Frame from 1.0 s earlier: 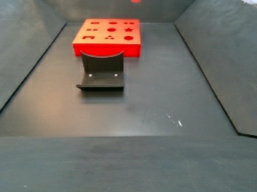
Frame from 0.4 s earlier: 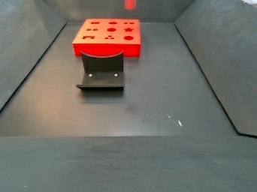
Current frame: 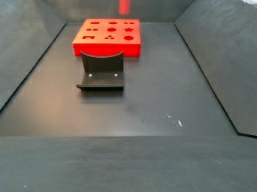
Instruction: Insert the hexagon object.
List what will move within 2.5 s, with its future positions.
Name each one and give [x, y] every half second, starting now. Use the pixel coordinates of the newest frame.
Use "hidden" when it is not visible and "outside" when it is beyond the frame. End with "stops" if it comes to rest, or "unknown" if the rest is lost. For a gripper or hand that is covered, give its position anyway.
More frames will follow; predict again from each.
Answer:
red hexagonal peg: [125, 6] [125, 12] [128, 17] [128, 19] [128, 20] [128, 21]

